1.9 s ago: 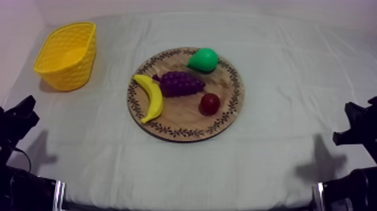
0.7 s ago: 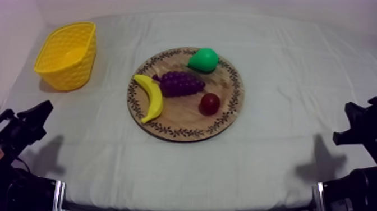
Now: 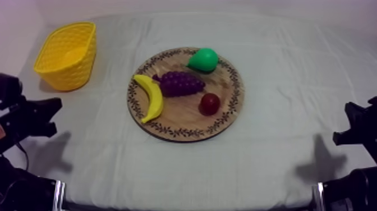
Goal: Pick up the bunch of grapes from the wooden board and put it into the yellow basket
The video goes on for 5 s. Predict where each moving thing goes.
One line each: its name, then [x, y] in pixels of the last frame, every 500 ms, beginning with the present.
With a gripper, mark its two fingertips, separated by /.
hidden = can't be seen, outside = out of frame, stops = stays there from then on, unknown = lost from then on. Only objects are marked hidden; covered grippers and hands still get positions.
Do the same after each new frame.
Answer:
robot's left gripper: [60, 107]/[60, 107] [66, 74]/[66, 74] [93, 48]/[93, 48] [133, 50]/[133, 50] [165, 53]/[165, 53] [174, 49]/[176, 54] [163, 40]/[176, 66] [164, 44]/[180, 79] [167, 56]/[182, 88] [168, 62]/[183, 92] [171, 68]/[186, 98]

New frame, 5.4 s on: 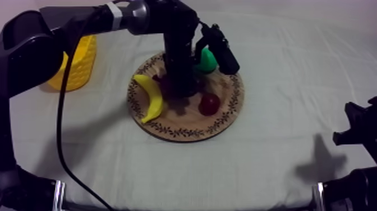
purple bunch of grapes: [180, 84] [180, 82] [179, 67] [169, 41] [125, 19] [88, 24] [51, 29] [59, 43] [62, 52] [69, 61] [70, 63]
robot's left gripper: [173, 75]/[184, 97] [174, 78]/[183, 95] [176, 61]/[186, 80] [161, 36]/[173, 56] [118, 19]/[132, 33] [71, 21]/[87, 27] [44, 30]/[60, 33] [53, 46]/[69, 48] [56, 55]/[73, 57] [50, 51]/[75, 53] [43, 35]/[60, 35]

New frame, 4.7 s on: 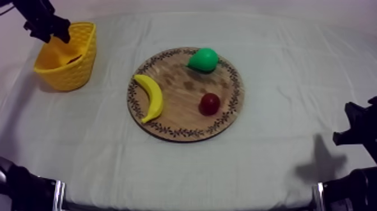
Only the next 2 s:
robot's left gripper: [47, 42]/[69, 43] [39, 34]/[53, 34] [27, 47]/[34, 47] [29, 90]/[29, 90] [41, 111]/[41, 111]

